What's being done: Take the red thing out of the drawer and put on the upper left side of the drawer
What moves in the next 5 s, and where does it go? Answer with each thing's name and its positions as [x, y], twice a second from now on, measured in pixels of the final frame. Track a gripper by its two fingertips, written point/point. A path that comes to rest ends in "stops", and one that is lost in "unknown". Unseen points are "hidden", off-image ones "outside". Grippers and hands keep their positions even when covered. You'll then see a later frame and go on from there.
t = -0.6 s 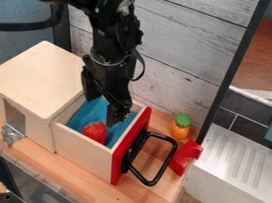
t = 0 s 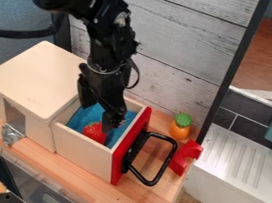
red toy strawberry: [95, 133] [95, 133] [95, 133] [95, 133] [94, 133] [93, 129] [98, 119] [113, 102] [137, 85] [142, 87] [138, 97]
black robot gripper: [85, 108]/[105, 132] [83, 111]/[102, 136] [80, 115]/[98, 140] [77, 120]/[97, 141] [74, 123]/[96, 142] [80, 120]/[95, 135] [88, 111]/[99, 124] [101, 93]/[113, 107] [125, 76]/[138, 89] [132, 80]/[145, 91] [127, 91]/[140, 101]

